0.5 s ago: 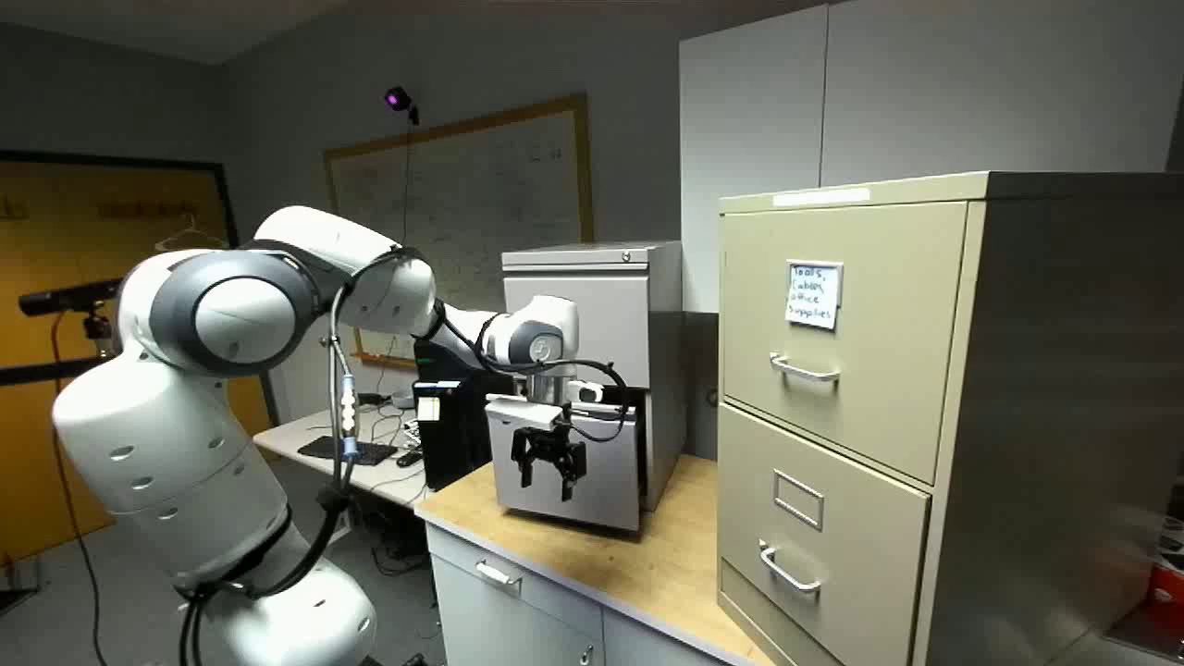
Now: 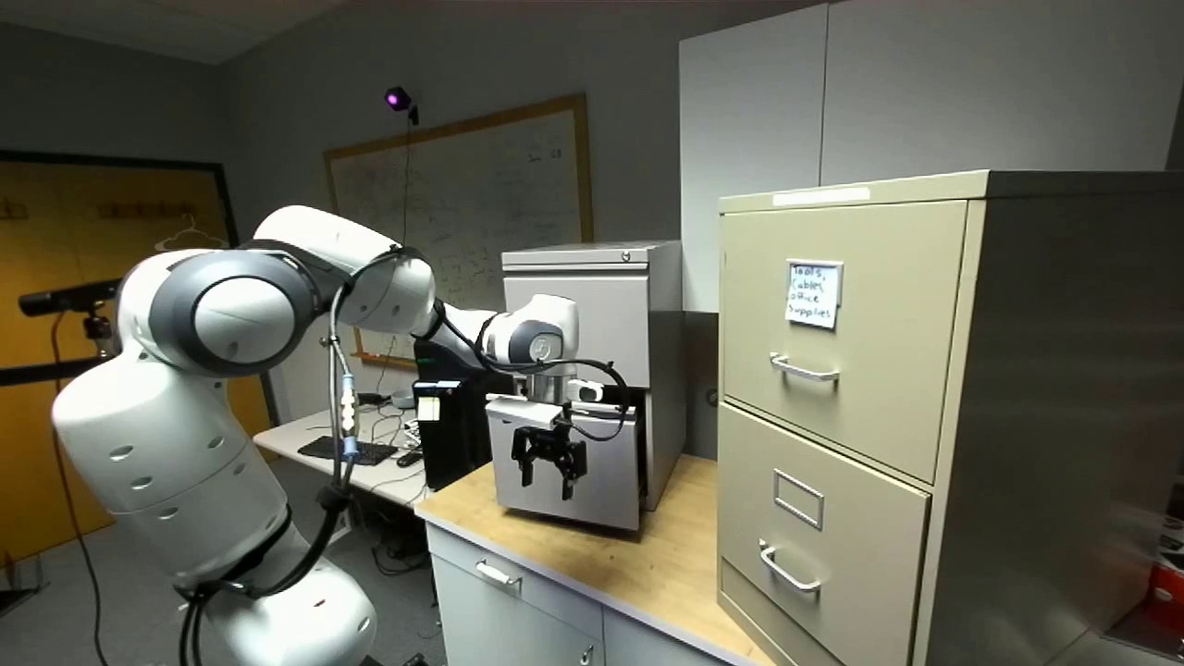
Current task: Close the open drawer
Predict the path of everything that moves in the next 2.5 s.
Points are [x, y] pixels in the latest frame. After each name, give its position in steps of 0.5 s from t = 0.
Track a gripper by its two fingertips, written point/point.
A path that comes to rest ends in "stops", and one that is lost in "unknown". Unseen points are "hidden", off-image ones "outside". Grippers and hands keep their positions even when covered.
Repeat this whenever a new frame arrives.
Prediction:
black robot gripper: [525, 487]/[566, 499] [547, 479]/[581, 482] [568, 471]/[595, 464] [587, 461]/[607, 446] [601, 444]/[607, 428] [594, 433]/[599, 416]

